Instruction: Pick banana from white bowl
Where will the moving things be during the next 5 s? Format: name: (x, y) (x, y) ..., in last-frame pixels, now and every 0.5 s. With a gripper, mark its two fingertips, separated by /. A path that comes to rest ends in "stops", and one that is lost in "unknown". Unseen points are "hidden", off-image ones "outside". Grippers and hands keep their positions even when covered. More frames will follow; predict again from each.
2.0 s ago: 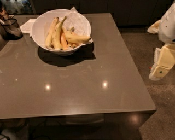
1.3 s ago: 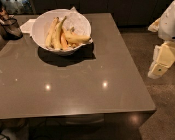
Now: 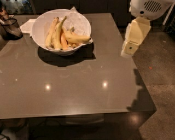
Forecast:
robot gripper: (125, 56)/(130, 10) (108, 46)/(118, 7) (98, 41)/(111, 6) (92, 39)/(107, 7) (89, 37)/(105, 8) (83, 35)/(100, 11) (79, 34)/(97, 14) (74, 35)/(90, 17) (72, 36)/(87, 18) (70, 37)/(84, 20) (69, 37)/(83, 21)

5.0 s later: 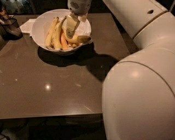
robot gripper: (69, 37)/(83, 21) (68, 39)/(81, 24) (68, 40)/(79, 27) (68, 41)/(79, 27) (67, 41)/(78, 28) (67, 42)/(77, 29) (66, 43)/(76, 31) (66, 44)/(75, 33) (67, 44)/(74, 34) (68, 44)/(73, 36) (68, 44)/(72, 36)

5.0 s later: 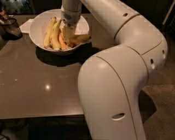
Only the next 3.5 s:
yellow banana: (76, 37) (74, 34) (75, 33) (76, 32) (79, 30) (81, 26) (82, 21) (68, 24)
robot gripper: (68, 44)/(72, 36) (67, 41)/(71, 33) (67, 37)/(71, 31) (69, 37)/(74, 30) (73, 33)/(77, 27) (75, 28)/(80, 23) (75, 22)/(80, 17) (61, 26)/(67, 21)

